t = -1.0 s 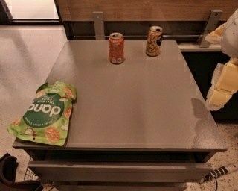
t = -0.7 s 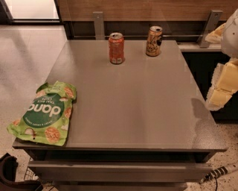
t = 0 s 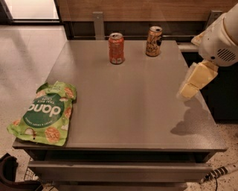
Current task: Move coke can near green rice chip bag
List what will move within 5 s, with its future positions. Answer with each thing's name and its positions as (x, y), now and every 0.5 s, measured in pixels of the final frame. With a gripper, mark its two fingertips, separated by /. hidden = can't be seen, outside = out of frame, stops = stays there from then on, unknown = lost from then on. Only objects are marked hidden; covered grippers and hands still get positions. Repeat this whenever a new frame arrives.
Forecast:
red coke can: (116, 48) (116, 48) (116, 48) (116, 48) (116, 48) (116, 48) (116, 48) (116, 48) (115, 48) (111, 50) (109, 50)
robot gripper: (181, 97)/(192, 41) (158, 82)/(178, 34) (136, 66)/(163, 27) (126, 55)/(157, 20) (120, 51)/(153, 18) (115, 54)/(148, 25) (109, 56)/(140, 30) (103, 57)/(130, 35) (98, 54)/(118, 38) (101, 51)/(112, 41) (101, 51)/(109, 42)

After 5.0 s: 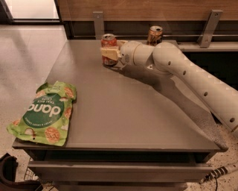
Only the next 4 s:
red coke can: (109, 50) (108, 49) (110, 45) (114, 48) (111, 65) (104, 87) (98, 99) (94, 106) (89, 112)
robot gripper: (101, 51)/(109, 42) (100, 50)/(108, 40) (102, 46)/(110, 35) (105, 49)/(114, 37) (101, 67)/(111, 53) (93, 92)/(104, 74) (88, 105)/(98, 86) (84, 113)/(93, 92) (79, 121)/(88, 98)

